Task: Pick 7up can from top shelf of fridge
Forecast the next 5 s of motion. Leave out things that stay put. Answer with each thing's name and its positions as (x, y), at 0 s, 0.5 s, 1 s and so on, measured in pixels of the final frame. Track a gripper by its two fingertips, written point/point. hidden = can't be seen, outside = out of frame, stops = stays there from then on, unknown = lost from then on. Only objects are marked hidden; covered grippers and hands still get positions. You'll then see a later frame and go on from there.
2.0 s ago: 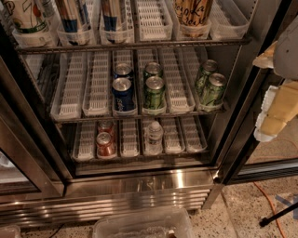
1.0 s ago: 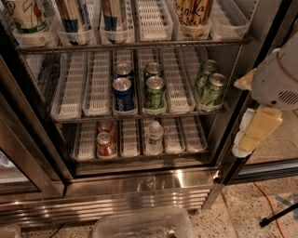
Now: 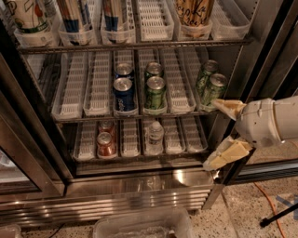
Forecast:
robot gripper with yellow fingers: (211, 101)/(205, 168) (207, 100)/(200, 167) (204, 97)/(194, 161) (202, 94)/(186, 153) (201, 91)/(178, 144) (199, 86)/(171, 135) (197, 81)/(164, 125) (173, 88)/(129, 136) (150, 95)/(100, 146) (153, 94)/(101, 138) (151, 90)/(97, 130)

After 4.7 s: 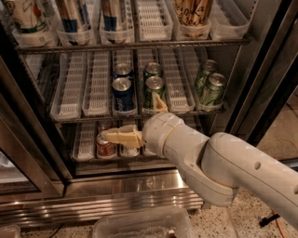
robot gripper with yellow fingers: (154, 93)/(101, 135) (150, 88)/(95, 128) (147, 83)/(90, 121) (141, 81)/(80, 117) (135, 80)/(71, 112) (130, 80)/(61, 112) (122, 77)/(45, 118) (110, 68)/(28, 117) (98, 52)/(15, 102) (88, 41)/(4, 90) (81, 34)/(0, 81)

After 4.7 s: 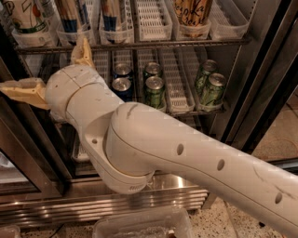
robot gripper with yellow fingers: (84, 38)/(0, 86) (79, 32)/(0, 78) (75, 26)/(0, 69) (71, 23)/(0, 62) (74, 23)/(0, 60) (77, 23)/(0, 58) (66, 23)/(0, 48) (51, 26)/(9, 40) (49, 26)/(8, 38) (54, 24)/(2, 41) (58, 21)/(0, 40)

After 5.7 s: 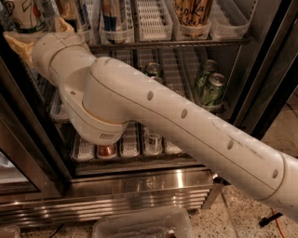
white and green 7up can: (27, 17) (27, 17) (27, 17) (26, 17) (26, 17) (25, 17) (25, 17) (24, 15) (23, 12) (20, 6) (18, 2)
robot gripper with yellow fingers: (59, 17)/(4, 34) (55, 12)/(3, 28) (59, 7)/(7, 21) (57, 5)/(4, 18) (53, 4)/(2, 19) (47, 4)/(0, 20) (40, 5)/(2, 17) (40, 4)/(1, 16) (39, 2)/(0, 13) (37, 0)/(0, 7) (35, 0)/(0, 2)

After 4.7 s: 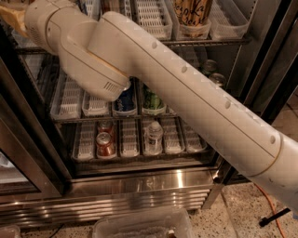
white and green 7up can: (19, 3) (18, 1) (19, 8) (20, 17) (22, 20) (23, 28) (22, 43) (22, 51) (27, 58) (44, 67) (70, 74)
robot gripper with yellow fingers: (35, 0)/(0, 4) (35, 0)/(0, 1) (37, 0)/(0, 14) (39, 1)/(0, 28) (40, 5)/(1, 32) (42, 14)/(1, 40) (41, 30)/(1, 58) (40, 39)/(0, 68) (46, 46)/(1, 73) (64, 54)/(19, 81) (89, 63)/(45, 88)

